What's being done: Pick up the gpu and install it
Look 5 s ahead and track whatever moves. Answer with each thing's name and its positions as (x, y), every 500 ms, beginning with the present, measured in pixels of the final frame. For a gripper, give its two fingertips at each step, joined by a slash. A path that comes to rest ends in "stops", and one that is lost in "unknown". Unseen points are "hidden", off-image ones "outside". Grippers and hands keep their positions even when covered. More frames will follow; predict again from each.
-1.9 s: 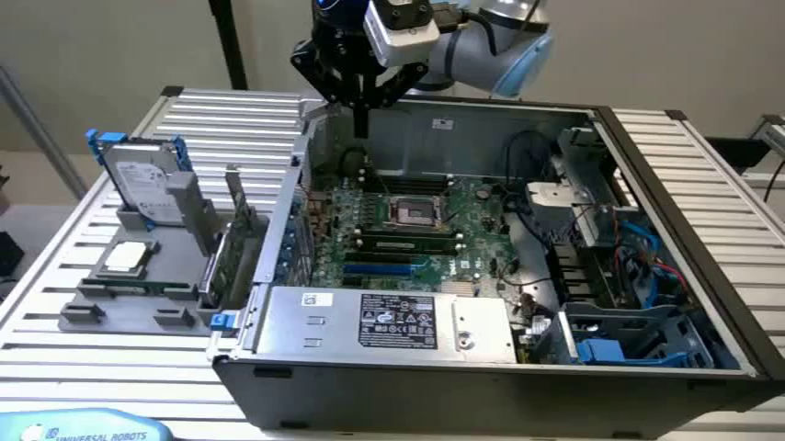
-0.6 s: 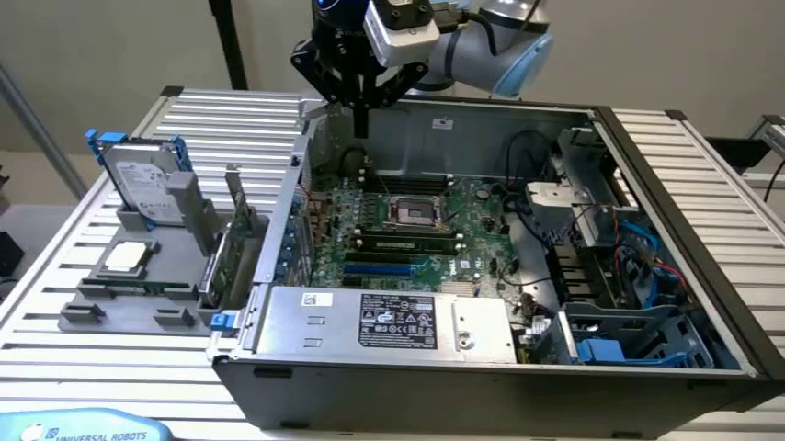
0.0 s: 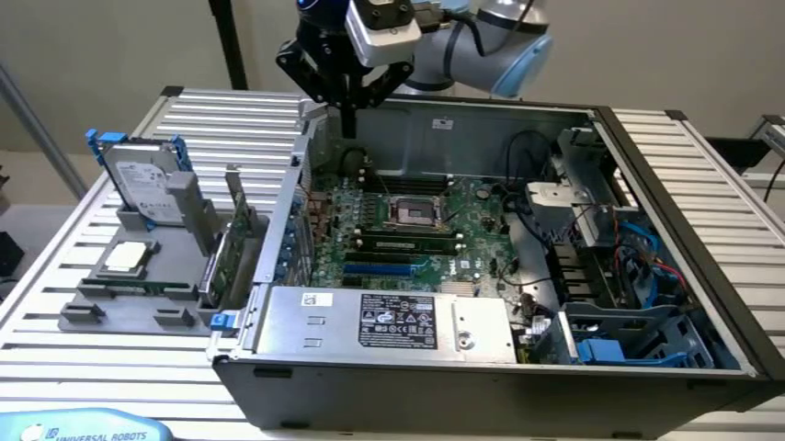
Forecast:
gripper: (346, 134)/(345, 134) (325, 136)/(325, 136) (305, 139)/(304, 139) (284, 141)/(283, 141) (262, 143)/(261, 143) (240, 146)/(239, 146) (219, 151)/(218, 151) (202, 155)/(202, 155) stops

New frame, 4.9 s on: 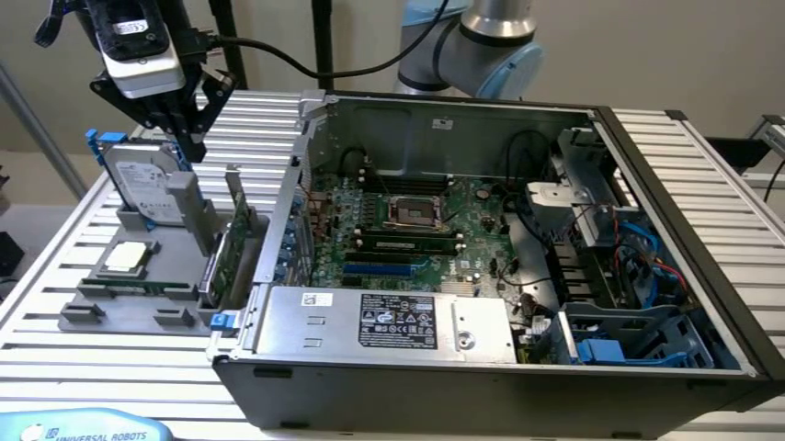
gripper: (199, 159)/(198, 159) (199, 159)/(197, 159) (208, 159)/(189, 158) (213, 165)/(183, 164) (213, 175)/(183, 173) (214, 184)/(184, 183) (215, 191)/(186, 190) (218, 197)/(189, 196) (221, 203)/(192, 202) (223, 208)/(195, 208) (225, 214)/(197, 213)

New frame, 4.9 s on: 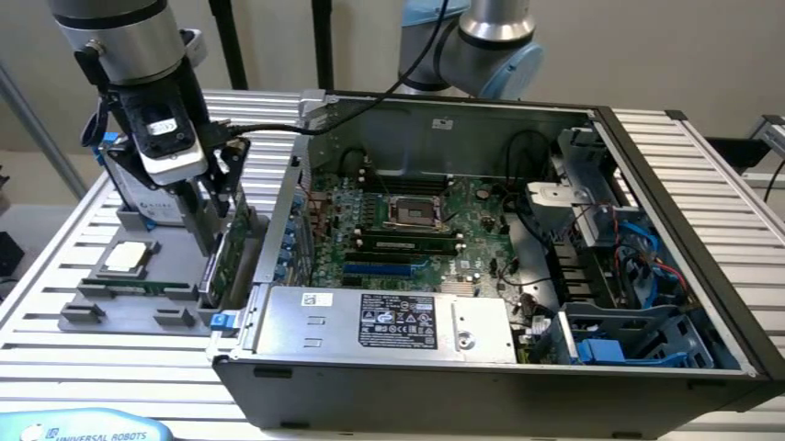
gripper: (225, 213)/(197, 212) (227, 218)/(200, 218) (230, 224)/(203, 223) (232, 229)/(205, 228) (234, 234)/(207, 233) (235, 239)/(209, 238) (236, 244)/(211, 243) stops

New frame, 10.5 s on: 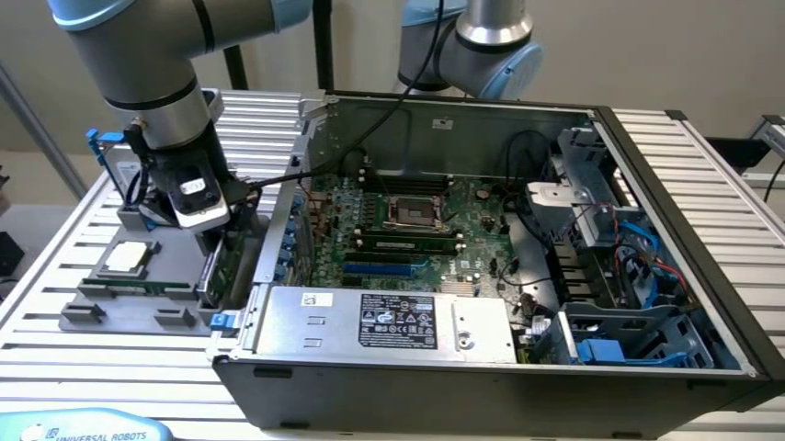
green graphics card: (226, 255) (225, 253) (223, 249) (219, 240) (214, 231) (210, 222) (206, 213) (207, 198) (207, 183) (215, 167) (229, 152)
gripper: (232, 246)/(219, 245) (232, 245)/(218, 245) (230, 242)/(217, 241) (227, 234)/(214, 234) (224, 223)/(209, 223) (219, 210)/(204, 210) (214, 196)/(199, 195) (213, 181)/(197, 181) (214, 165)/(198, 164) (220, 147)/(203, 147) (237, 129)/(219, 128)

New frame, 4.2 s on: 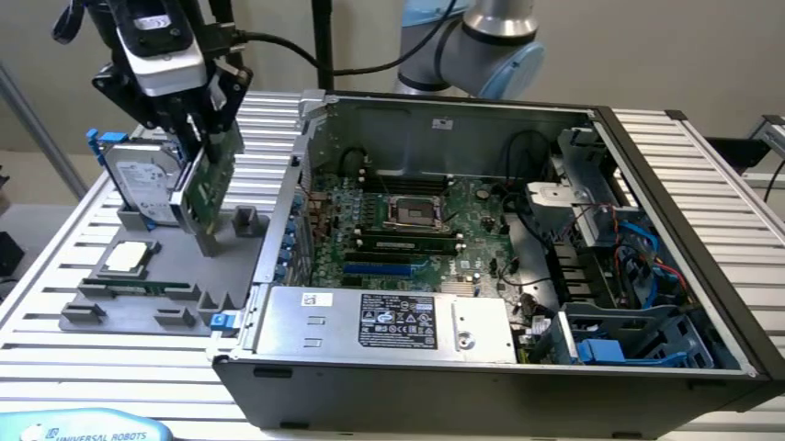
green graphics card: (207, 176) (221, 161) (234, 146) (250, 132) (272, 129) (294, 129) (318, 132) (343, 135) (368, 140) (394, 146) (411, 153)
gripper: (216, 158)/(199, 158) (226, 140)/(209, 140) (244, 121)/(226, 120) (263, 106)/(244, 105) (285, 104)/(267, 103) (309, 105)/(291, 104) (333, 107)/(314, 106) (357, 113)/(339, 112) (381, 118)/(363, 117) (405, 124)/(387, 123) (421, 133)/(404, 132)

